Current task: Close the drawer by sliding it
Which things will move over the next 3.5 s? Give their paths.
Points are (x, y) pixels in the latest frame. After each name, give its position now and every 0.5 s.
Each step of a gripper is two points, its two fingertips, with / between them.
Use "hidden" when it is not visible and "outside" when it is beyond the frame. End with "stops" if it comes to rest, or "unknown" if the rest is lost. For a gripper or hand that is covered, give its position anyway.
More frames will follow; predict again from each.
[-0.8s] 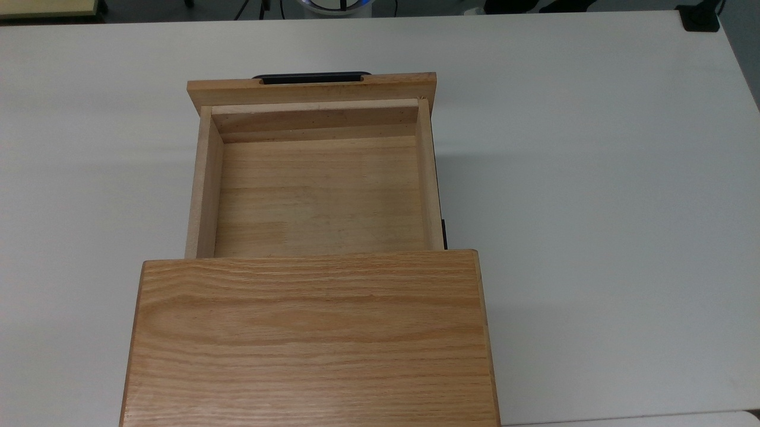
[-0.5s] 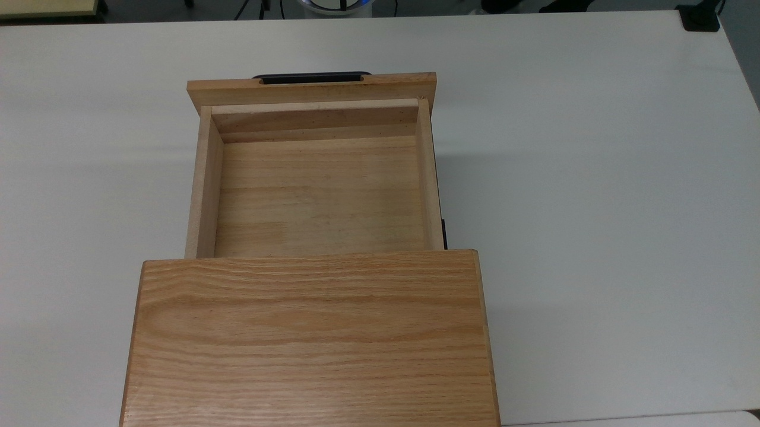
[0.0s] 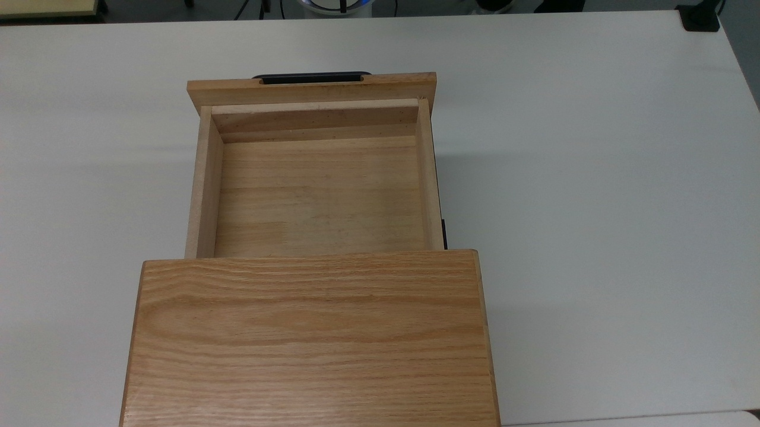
wooden drawer with black handle: (316, 177) (316, 177) (315, 197) (314, 282) (313, 328) (312, 364) stops
black robot gripper: (267, 12)/(343, 12) (270, 39)/(323, 34) (291, 102)/(299, 102) (275, 187)/(281, 188) (273, 210)/(280, 212) (283, 197)/(289, 199) (317, 26)/(327, 29) (355, 18)/(360, 18)

